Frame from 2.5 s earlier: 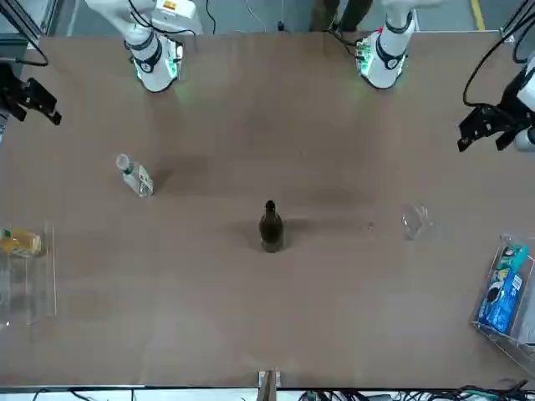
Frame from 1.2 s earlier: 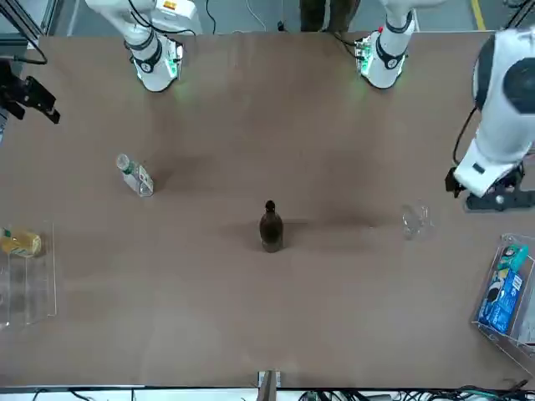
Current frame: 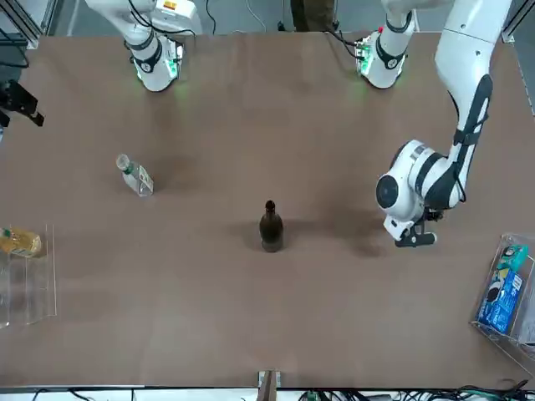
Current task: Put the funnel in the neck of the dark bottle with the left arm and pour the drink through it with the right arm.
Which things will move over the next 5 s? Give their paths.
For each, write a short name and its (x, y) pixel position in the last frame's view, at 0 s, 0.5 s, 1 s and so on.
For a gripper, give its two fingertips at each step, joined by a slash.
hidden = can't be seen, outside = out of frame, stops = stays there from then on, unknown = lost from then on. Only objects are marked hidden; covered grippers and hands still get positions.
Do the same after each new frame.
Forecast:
clear funnel: hidden hidden (411, 227) (379, 214) (344, 194) (309, 177) (288, 179) (278, 184) (275, 191) (275, 194) (275, 186)
left gripper: (41, 124)/(6, 124) (24, 119)/(0, 129) (13, 112)/(0, 135) (30, 132)/(12, 162) (54, 148)/(41, 183) (79, 154)/(73, 188) (100, 161)/(97, 191) (110, 163)/(107, 193) (118, 167)/(114, 197) (122, 170)/(120, 199) (126, 170)/(127, 199)
right gripper: (413, 221)/(431, 223) (419, 223)/(425, 225) (420, 223)/(425, 226) (390, 205)/(395, 208) (360, 186)/(364, 190) (328, 172)/(331, 176) (307, 178)/(310, 180) (298, 182)/(301, 185) (293, 190)/(297, 193) (293, 193)/(296, 195) (292, 186)/(295, 189)

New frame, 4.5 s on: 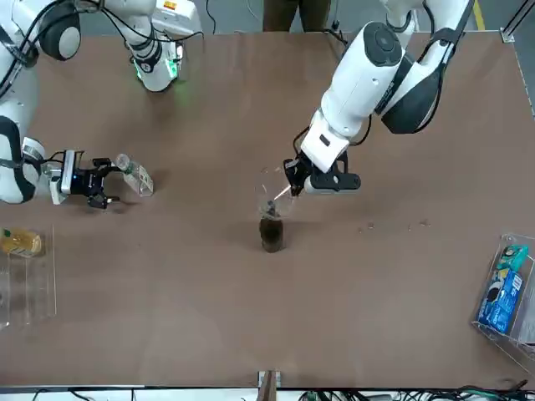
clear funnel: (275, 194) (275, 186) (277, 185) (278, 181) (278, 181) (277, 182) (277, 184) (275, 187) (276, 192) stops
left gripper: (122, 170)/(120, 199) (126, 170)/(127, 199) (129, 170)/(130, 197) (130, 168)/(133, 195) (132, 168)/(135, 194) (134, 169)/(137, 193) (136, 170)/(139, 189) (136, 170)/(140, 187) (136, 170)/(140, 186) stops
right gripper: (293, 193)/(296, 195) (292, 186)/(295, 189) (294, 185)/(298, 188) (295, 181)/(298, 184) (296, 182)/(299, 184) (296, 183)/(299, 185) (296, 184)/(299, 187) (294, 186)/(298, 189) (295, 192)/(298, 195) (291, 194)/(302, 195) (304, 188)/(330, 193)

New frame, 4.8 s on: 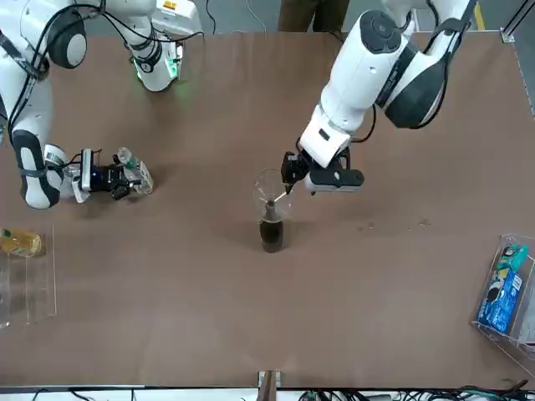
clear plastic drink bottle: (137, 173) (132, 172) (117, 172) (102, 172) (87, 169) (82, 170) (91, 174) (106, 176) (125, 178) (143, 178) (164, 170)
left gripper: (136, 167)/(140, 183) (131, 165)/(135, 181) (116, 165)/(120, 182) (102, 164)/(105, 182) (87, 158)/(87, 179) (81, 157)/(77, 180) (90, 159)/(85, 183) (109, 163)/(99, 184) (130, 167)/(116, 183) (149, 166)/(133, 180) (171, 157)/(153, 168)
right gripper: (288, 193)/(313, 195) (322, 182)/(349, 192) (330, 181)/(353, 200) (339, 181)/(358, 207) (326, 173)/(334, 209) (309, 171)/(308, 213) (289, 176)/(287, 219) (274, 178)/(272, 220) (270, 181)/(267, 220) (268, 186)/(267, 218) (266, 193)/(266, 215)

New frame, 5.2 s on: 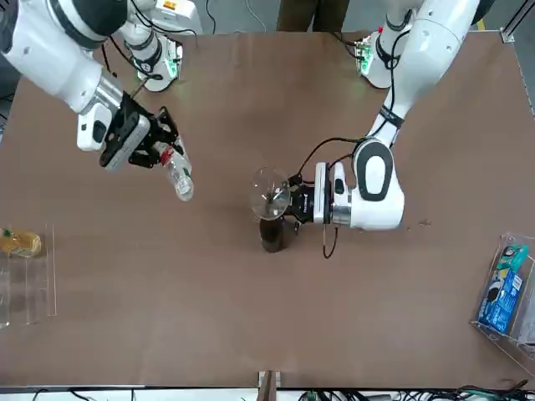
clear plastic drink bottle: (175, 165) (194, 153) (214, 146) (234, 139) (252, 135) (259, 139) (265, 138) (268, 134) (271, 130) (272, 128) (268, 133)
left gripper: (182, 151)/(164, 160) (201, 139)/(182, 146) (221, 130)/(202, 136) (242, 123)/(223, 127) (260, 118)/(241, 120) (268, 126)/(250, 125) (275, 128)/(256, 125) (277, 126)/(259, 123) (280, 124)/(261, 121) (281, 123)/(262, 119) (277, 126)/(259, 123)

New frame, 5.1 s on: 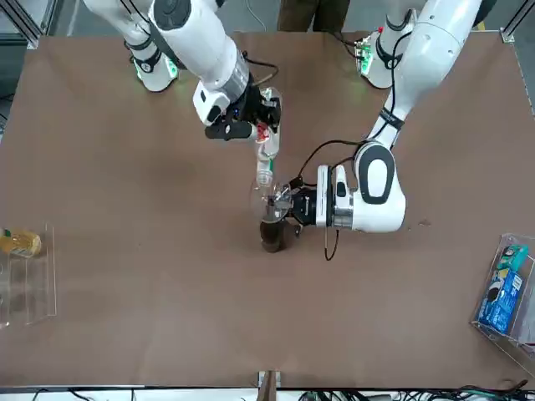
clear plastic drink bottle: (267, 134) (254, 138) (212, 162) (161, 185) (108, 198) (87, 195) (94, 181) (120, 178) (135, 176) (140, 176) (141, 176)
left gripper: (277, 127)/(258, 124) (263, 120)/(243, 120) (219, 143)/(199, 148) (167, 168)/(148, 177) (114, 182)/(96, 199) (88, 181)/(80, 204) (91, 169)/(94, 194) (120, 170)/(123, 190) (136, 169)/(137, 186) (140, 169)/(143, 185) (142, 168)/(144, 187)
right gripper: (267, 199)/(267, 215) (267, 197)/(267, 216) (273, 190)/(272, 228) (292, 193)/(289, 234) (319, 199)/(313, 237) (358, 207)/(354, 245) (378, 211)/(380, 251) (390, 214)/(401, 251) (396, 215)/(417, 241) (402, 206)/(431, 216) (424, 183)/(457, 189)

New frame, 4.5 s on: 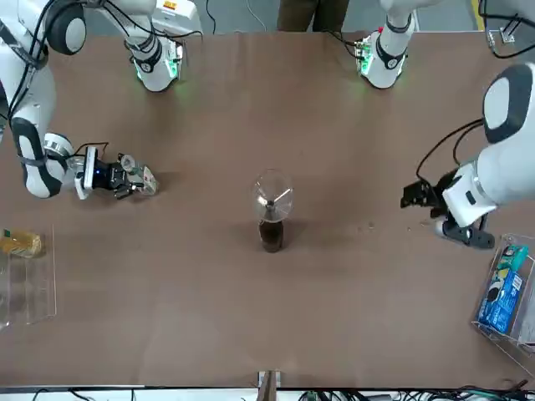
left gripper: (140, 169)/(143, 185) (142, 168)/(144, 187) (143, 168)/(145, 189) (134, 160)/(133, 190) (121, 151)/(116, 183) (82, 137)/(79, 172) (52, 125)/(44, 160) (35, 117)/(18, 144) (34, 108)/(4, 119) (37, 100)/(2, 104) (39, 104)/(3, 105)
right gripper: (402, 206)/(431, 216) (424, 183)/(457, 189) (446, 160)/(483, 162) (450, 154)/(488, 155) (453, 151)/(492, 153) (453, 147)/(492, 148) (454, 151)/(493, 152) (453, 159)/(492, 159) stops

